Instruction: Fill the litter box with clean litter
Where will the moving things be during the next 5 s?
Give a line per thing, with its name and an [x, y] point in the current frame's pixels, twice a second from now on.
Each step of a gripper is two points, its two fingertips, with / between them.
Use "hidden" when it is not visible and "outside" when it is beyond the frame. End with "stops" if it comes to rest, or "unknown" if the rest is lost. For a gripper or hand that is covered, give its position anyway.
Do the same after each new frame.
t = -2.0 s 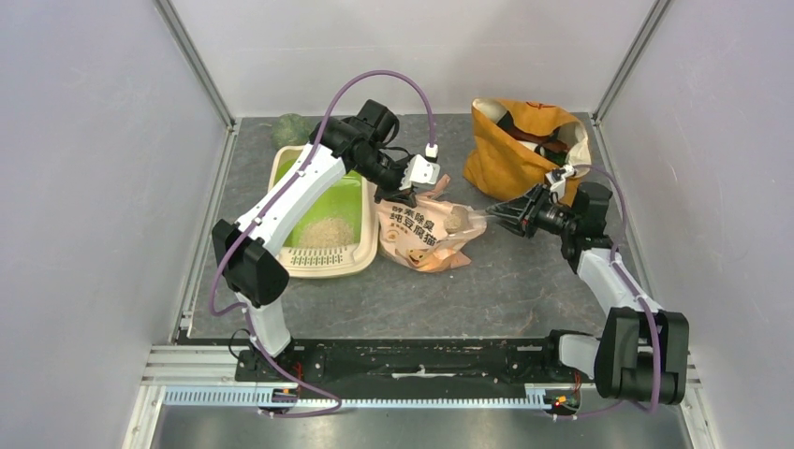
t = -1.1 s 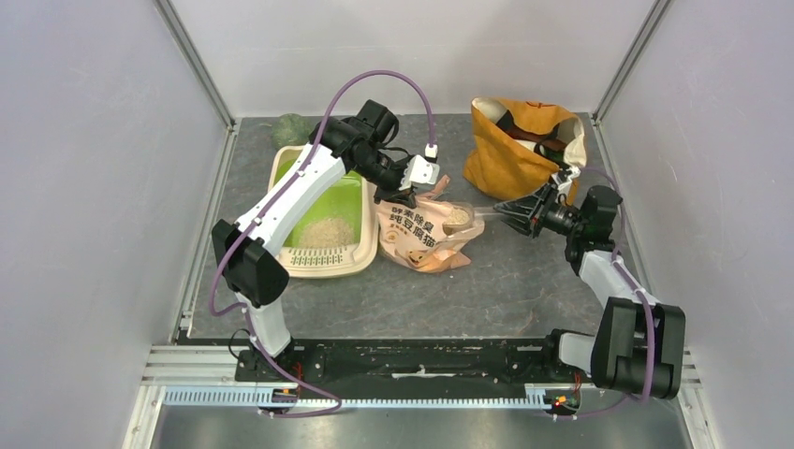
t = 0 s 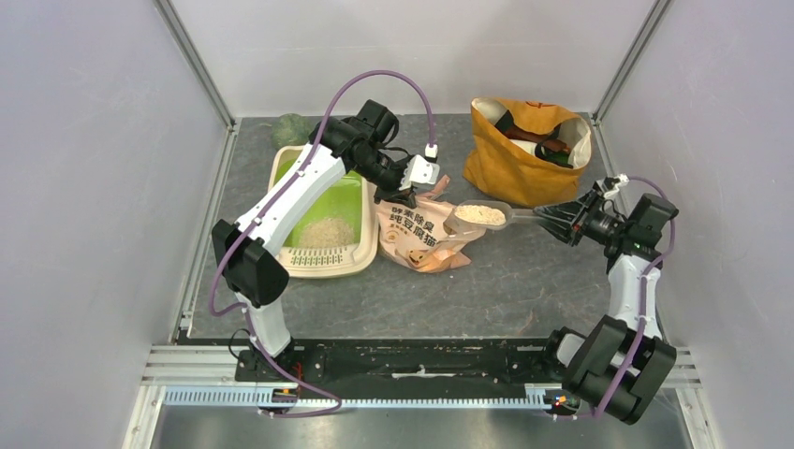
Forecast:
clear plastic scoop: [499, 216] [510, 203] [486, 180] [455, 156] [422, 141] [382, 164] [360, 179] [347, 180] [387, 154] [475, 152] [503, 196]
robot's left gripper: [416, 207]/[416, 207] [416, 206]/[416, 206] [415, 190]/[411, 210] [397, 159]/[394, 196] [291, 116]/[315, 149] [274, 123]/[304, 146] [274, 124]/[304, 147] [264, 123]/[298, 143] [303, 142]/[325, 170] [401, 162]/[403, 198] [429, 195]/[426, 211]
robot's right gripper: [534, 210]/[533, 215] [548, 199]/[546, 204] [559, 171]/[557, 176] [530, 140]/[528, 145] [456, 127]/[457, 132] [402, 145]/[406, 148] [371, 162]/[378, 161] [353, 170]/[360, 166] [380, 136]/[386, 133] [508, 147]/[515, 147] [521, 181]/[526, 183]

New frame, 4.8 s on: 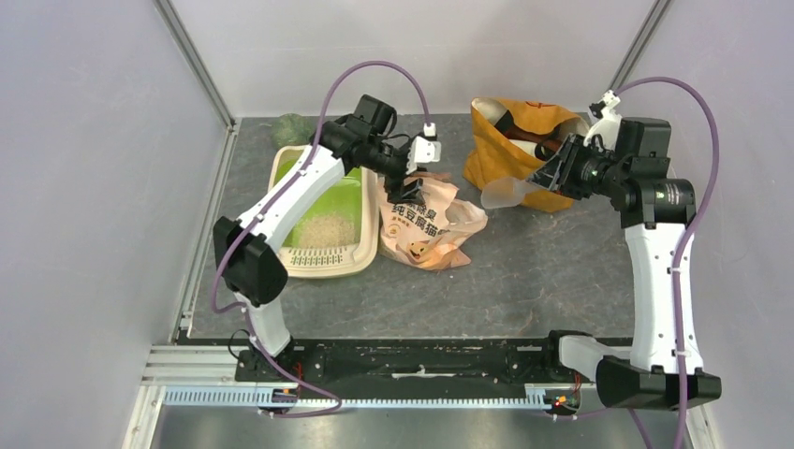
clear plastic scoop: [514, 190] [487, 205] [465, 218] [456, 221] [452, 224] [455, 220] [456, 221] [459, 221] [462, 220] [464, 221] [470, 219]
robot's left gripper: [428, 176]/[426, 203] [424, 204]/[421, 217] [419, 210]/[419, 210] stops
robot's right gripper: [530, 177]/[537, 179] [510, 185]/[516, 187] [472, 204]/[479, 203] [449, 216]/[456, 214] [455, 222]/[459, 224] [451, 215]/[453, 219] [467, 221]/[468, 225] [483, 213]/[483, 218] [484, 210]/[483, 216] stops

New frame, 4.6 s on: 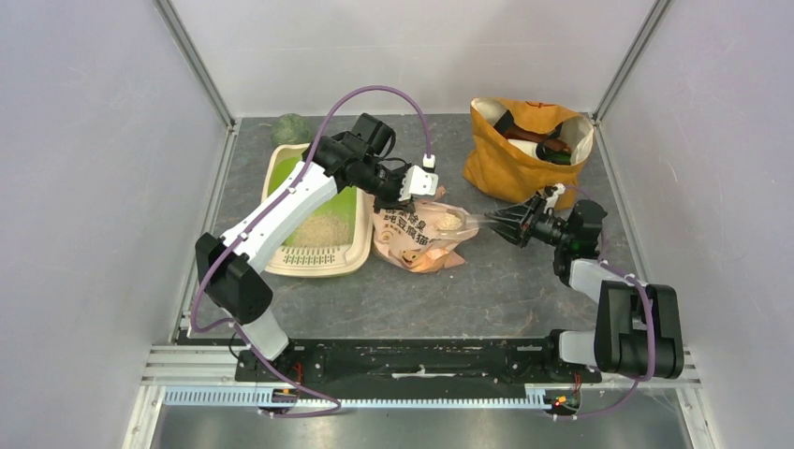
clear plastic scoop: [465, 221] [471, 219] [478, 217] [488, 212] [496, 196] [498, 172] [479, 151] [433, 132] [370, 151] [342, 167] [354, 177]
robot's left gripper: [415, 211]/[415, 211] [415, 211]/[415, 211] [415, 211]/[415, 211] [414, 210]/[414, 210] [413, 210]/[413, 210] [411, 194]/[406, 225] [373, 153]/[382, 189] [328, 142]/[351, 170] [250, 144]/[286, 150] [247, 155]/[282, 159] [248, 157]/[282, 161]
robot's right gripper: [486, 214]/[485, 219] [498, 208]/[496, 214] [509, 209]/[507, 214] [522, 209]/[519, 214] [544, 190]/[540, 195] [536, 166]/[533, 172] [518, 146]/[515, 153] [468, 122]/[467, 128] [398, 132]/[400, 138] [360, 142]/[366, 144] [341, 172]/[347, 168]

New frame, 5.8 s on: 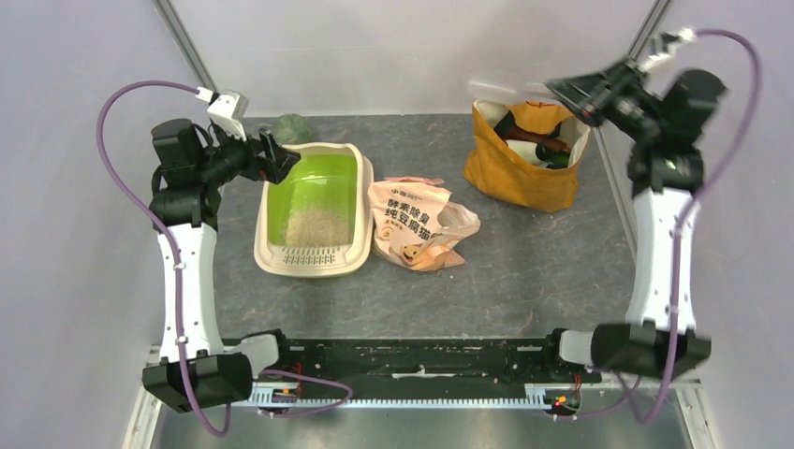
clear plastic scoop: [511, 92] [524, 190] [532, 250] [530, 270] [528, 276] [529, 276] [549, 280] [562, 280] stops
robot's left gripper: [269, 144]/[299, 154] [340, 162]/[360, 188] [396, 179]/[402, 213] [420, 180]/[418, 213] [428, 157]/[426, 194] [422, 203]/[418, 215] [419, 215]/[419, 215] stops
robot's right gripper: [547, 84]/[549, 88] [554, 200]/[557, 203] [557, 234]/[562, 236] [554, 247]/[557, 249] [547, 255]/[550, 259] [543, 250]/[546, 254] [551, 246]/[571, 255] [561, 229]/[583, 233] [550, 214]/[569, 208] [489, 229]/[502, 209] [467, 246]/[471, 232]

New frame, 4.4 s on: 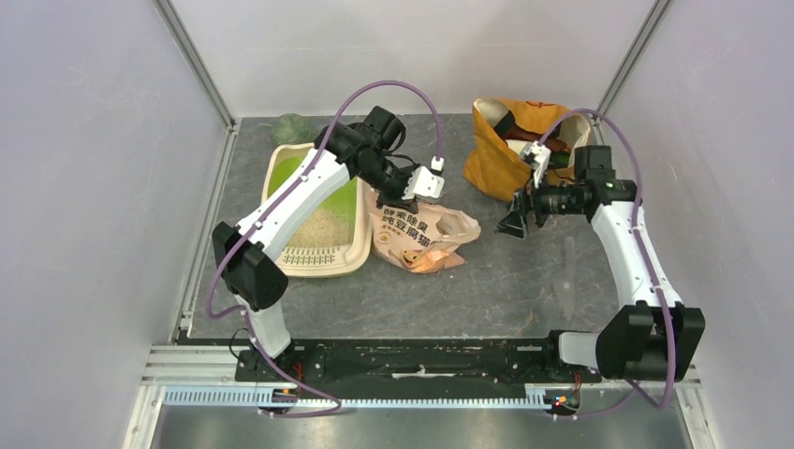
peach printed litter bag: [422, 232] [420, 232] [420, 231] [418, 233] [416, 235] [416, 236] [417, 234] [421, 236] [425, 244] [426, 249] [426, 252]
robot's left gripper: [418, 212]/[418, 212] [417, 211]/[417, 211] [413, 204]/[413, 204] [408, 208]/[408, 208] [407, 213]/[407, 213] [402, 187]/[401, 205] [382, 171]/[387, 194] [399, 177]/[399, 217] [414, 218]/[410, 243] [410, 239]/[410, 239] [407, 238]/[407, 238]
robot's right gripper: [493, 227]/[506, 208] [469, 248]/[475, 229] [471, 227]/[471, 227] [470, 241]/[477, 222] [441, 234]/[445, 219] [447, 236]/[447, 236] [449, 238]/[449, 238] [449, 239]/[449, 239] [450, 238]/[450, 238] [465, 236]/[466, 233] [473, 243]/[473, 243]

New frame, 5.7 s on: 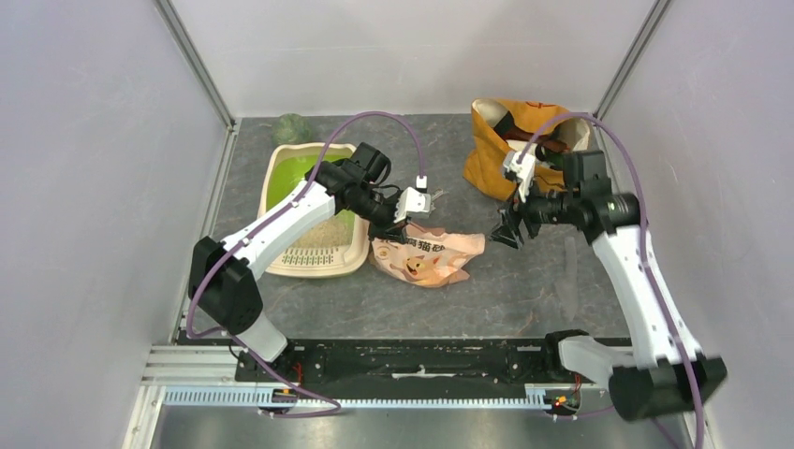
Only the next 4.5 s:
robot's left gripper: [405, 241]/[405, 241] [405, 241]/[405, 241] [404, 242]/[404, 242] [405, 240]/[405, 240] [404, 242]/[404, 242] [412, 227]/[407, 254] [429, 251]/[429, 251] [428, 254]/[428, 255] [400, 131]/[413, 148] [421, 184]/[439, 202]
robot's right gripper: [486, 235]/[497, 212] [457, 261]/[459, 234] [464, 273]/[463, 255] [468, 259]/[472, 234] [455, 255]/[455, 254] [456, 256]/[456, 256] [467, 254]/[467, 254] stops

